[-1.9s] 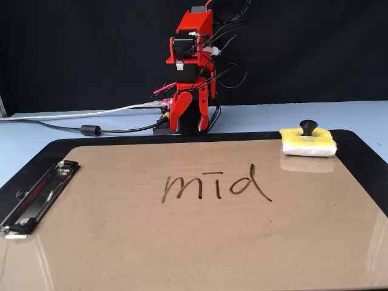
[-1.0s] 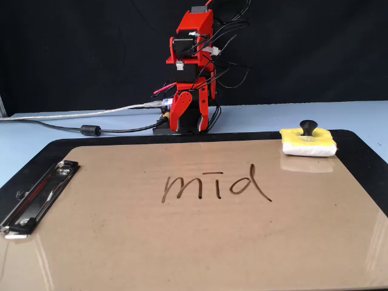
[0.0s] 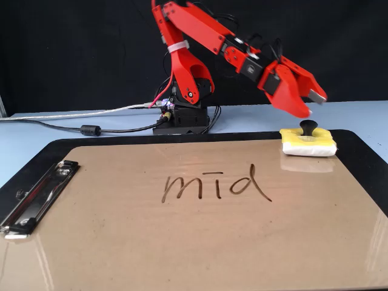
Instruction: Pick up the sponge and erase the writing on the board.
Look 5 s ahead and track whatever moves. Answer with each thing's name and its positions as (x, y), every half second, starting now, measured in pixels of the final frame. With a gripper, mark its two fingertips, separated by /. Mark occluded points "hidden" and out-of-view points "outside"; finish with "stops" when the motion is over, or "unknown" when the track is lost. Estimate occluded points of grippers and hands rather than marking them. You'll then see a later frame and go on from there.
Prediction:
yellow and white sponge with black knob: (308, 141) (308, 141) (303, 133) (235, 132) (170, 165) (159, 198) (165, 184) (182, 161) (190, 178) (189, 190) (201, 187)
red robot gripper: (310, 115)/(325, 101) (311, 132)/(322, 121) (306, 133)/(316, 125) (233, 130)/(249, 126) (158, 164)/(176, 165) (140, 200)/(154, 202) (150, 185)/(164, 187) (172, 163)/(183, 164) (181, 179)/(193, 179) (184, 195)/(196, 195) (196, 191)/(209, 190)

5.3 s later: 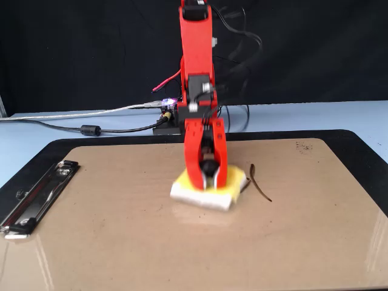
yellow and white sponge with black knob: (209, 185) (220, 172) (249, 188) (254, 185) (236, 171) (244, 195) (253, 176) (269, 181) (268, 175) (270, 165) (270, 148)
red robot gripper: (204, 189)/(216, 188) (218, 176)/(230, 174) (251, 194)/(263, 192) (256, 191)/(268, 188) (236, 176)/(248, 173) (245, 201)/(256, 199) (255, 182)/(266, 179) (272, 187)/(284, 183) (271, 181)/(283, 178) (277, 170)/(286, 166) (280, 151)/(289, 146)

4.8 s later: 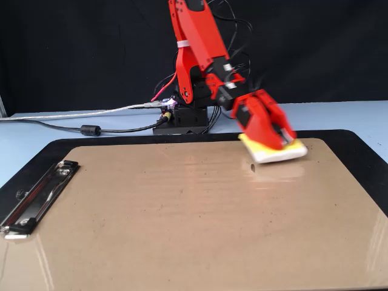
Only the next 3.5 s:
yellow and white sponge with black knob: (273, 145) (267, 152) (261, 158) (252, 158) (309, 127) (313, 141) stops
red robot gripper: (283, 148)/(292, 142) (275, 156)/(284, 151) (266, 163)/(276, 159) (256, 162)/(266, 159) (326, 126)/(331, 118) (329, 115)/(341, 102) (226, 131)/(249, 127) (183, 133)/(209, 133)

